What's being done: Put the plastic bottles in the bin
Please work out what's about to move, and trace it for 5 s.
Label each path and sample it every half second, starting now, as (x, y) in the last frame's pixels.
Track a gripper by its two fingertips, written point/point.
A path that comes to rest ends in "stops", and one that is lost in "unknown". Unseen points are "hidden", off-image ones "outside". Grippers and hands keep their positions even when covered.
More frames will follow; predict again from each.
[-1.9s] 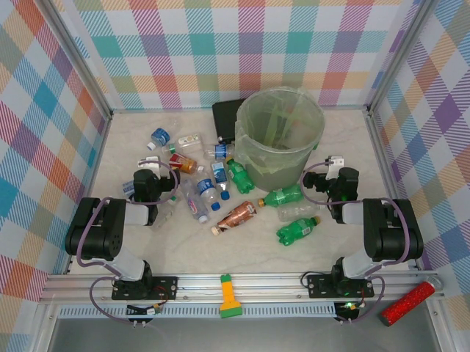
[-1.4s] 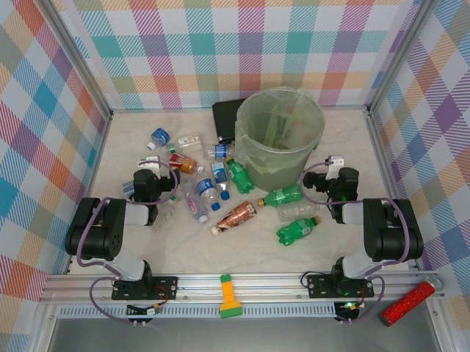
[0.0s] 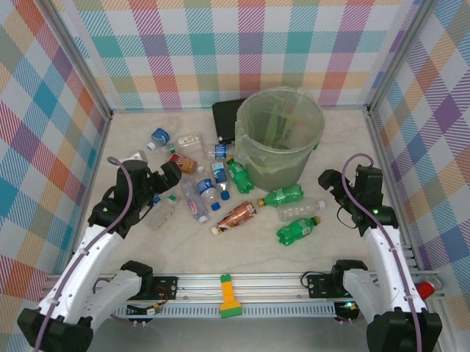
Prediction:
green soda bottle: (297, 230) (297, 230) (297, 230) (297, 230) (298, 225) (309, 197) (320, 168) (324, 135) (286, 121) (269, 129) hidden
robot's left gripper: (151, 180)/(174, 167) (178, 195)/(203, 191) (183, 198)/(209, 196) (182, 197)/(208, 195) (181, 198)/(207, 196) (176, 196)/(203, 194) (174, 194)/(201, 191) (180, 189)/(207, 190) (177, 188)/(203, 191) (173, 190)/(198, 193) (172, 191)/(197, 193)
robot's right gripper: (324, 177)/(341, 193) (314, 207)/(324, 221) (311, 221)/(318, 233) (314, 216)/(320, 227) (311, 218)/(316, 229) (315, 219)/(318, 226) (334, 185)/(338, 192) (354, 106)/(359, 112) (282, 91)/(290, 90) (265, 107)/(272, 104) (264, 109)/(275, 105)

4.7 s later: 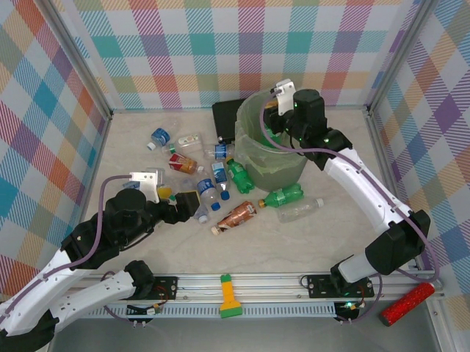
brown coffee bottle: (236, 217) (236, 217) (236, 217) (236, 217) (236, 217) (239, 220) (243, 222) (245, 223) (248, 217) (247, 209) (239, 200)
clear bottle with white cap: (299, 210) (299, 210) (299, 210) (299, 210) (299, 210) (299, 210) (299, 210) (299, 210) (301, 213) (306, 221) (307, 223)
robot's left gripper: (172, 190)/(198, 193) (172, 192)/(197, 194) (176, 192)/(202, 194) (190, 210)/(212, 214) (203, 217)/(221, 223) (211, 223)/(226, 230) (217, 229)/(229, 236) (221, 225)/(234, 234) (228, 231)/(235, 237) (227, 225)/(234, 230) (219, 215)/(226, 220)
robot's right gripper: (266, 108)/(273, 105) (261, 110)/(278, 103) (264, 115)/(293, 106) (282, 149)/(309, 143) (287, 165)/(312, 161) (284, 168)/(308, 166) (284, 170)/(308, 167) (285, 170)/(309, 168) (286, 172)/(309, 171) (285, 174)/(307, 174) (280, 177)/(300, 177)

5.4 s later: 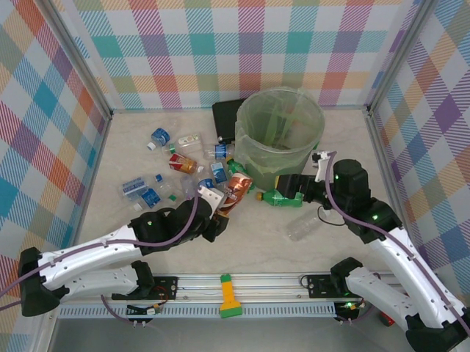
brown coffee bottle: (234, 194) (233, 187) (233, 181) (235, 173) (250, 156) (264, 139) (276, 129) (278, 141) (279, 150) stops
robot's left gripper: (218, 213)/(225, 217) (221, 199)/(228, 204) (222, 199)/(229, 204) (211, 192)/(236, 208) (196, 186)/(221, 201) (190, 190)/(216, 203) (183, 190)/(209, 202) (182, 191)/(208, 203) (184, 192)/(210, 204) (184, 191)/(210, 204) (188, 193)/(214, 206)
robot's right gripper: (277, 179)/(297, 179) (252, 168)/(266, 167) (230, 173)/(242, 171) (233, 165)/(243, 163) (267, 119)/(281, 117) (283, 105)/(299, 103) (270, 122)/(284, 120) (263, 136)/(281, 133) (264, 129)/(289, 126) (282, 128)/(312, 128) (310, 179)/(337, 188)

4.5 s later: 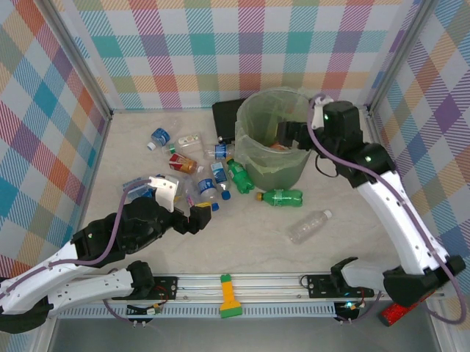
clear bottle with white cap: (308, 226) (308, 226) (308, 226) (308, 226) (309, 225) (315, 216) (327, 172) (310, 136) (285, 131) (276, 147) hidden
robot's left gripper: (184, 191)/(210, 204) (188, 193)/(214, 206) (190, 195)/(216, 207) (191, 195)/(217, 208) (191, 195)/(217, 208) (190, 194)/(216, 206) (178, 188)/(206, 197) (170, 187)/(199, 194) (162, 187)/(191, 193) stops
robot's right gripper: (282, 127)/(311, 127) (309, 178)/(337, 187) (324, 198)/(340, 215) (325, 203)/(334, 219) (322, 207)/(327, 217) (330, 200)/(334, 206) (352, 147)/(358, 153) (326, 93)/(335, 95) (283, 92)/(293, 91) (276, 102)/(286, 99) (271, 102)/(294, 97)

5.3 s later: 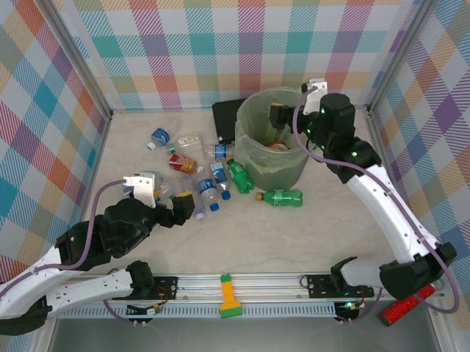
green soda bottle: (281, 198) (281, 198) (281, 198) (281, 198) (281, 198) (286, 197) (305, 187) (333, 156) (320, 136) (306, 116) (303, 112)
robot's left gripper: (162, 188)/(191, 193) (180, 190)/(208, 198) (186, 191)/(213, 199) (186, 192)/(214, 200) (187, 191)/(214, 199) (184, 191)/(211, 199) (180, 190)/(207, 198) (178, 190)/(205, 197) (178, 189)/(206, 196) (176, 189)/(204, 196) (173, 189)/(201, 196)
robot's right gripper: (275, 105)/(305, 101) (301, 152)/(328, 156) (305, 189)/(318, 204) (299, 192)/(303, 211) (293, 188)/(296, 207) (296, 190)/(299, 203) (318, 179)/(325, 191) (344, 149)/(356, 159) (324, 110)/(336, 119) (298, 85)/(315, 88) (304, 97)/(322, 97)

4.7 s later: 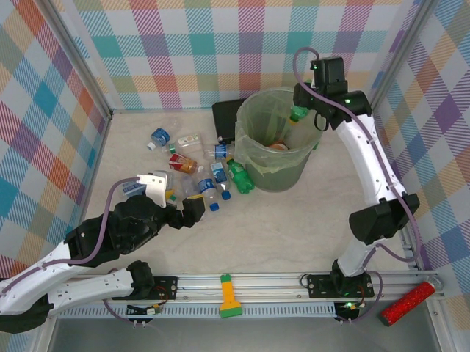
green soda bottle: (300, 109) (305, 114) (288, 143) (285, 149) stops
robot's left gripper: (175, 189)/(203, 196) (172, 189)/(200, 196) (174, 189)/(202, 196) (169, 189)/(198, 193) (167, 196)/(196, 192) (146, 209)/(174, 200) (147, 210)/(173, 200) (142, 212)/(166, 199) (152, 221)/(174, 208) (160, 225)/(181, 215) (162, 228)/(181, 221)
robot's right gripper: (301, 92)/(319, 93) (303, 98)/(323, 98) (300, 99)/(326, 99) (295, 105)/(326, 105) (291, 141)/(319, 142) (282, 161)/(305, 160) (273, 168)/(292, 167) (271, 173)/(288, 172) (273, 176)/(289, 175) (272, 180)/(287, 179) (273, 182)/(288, 183)

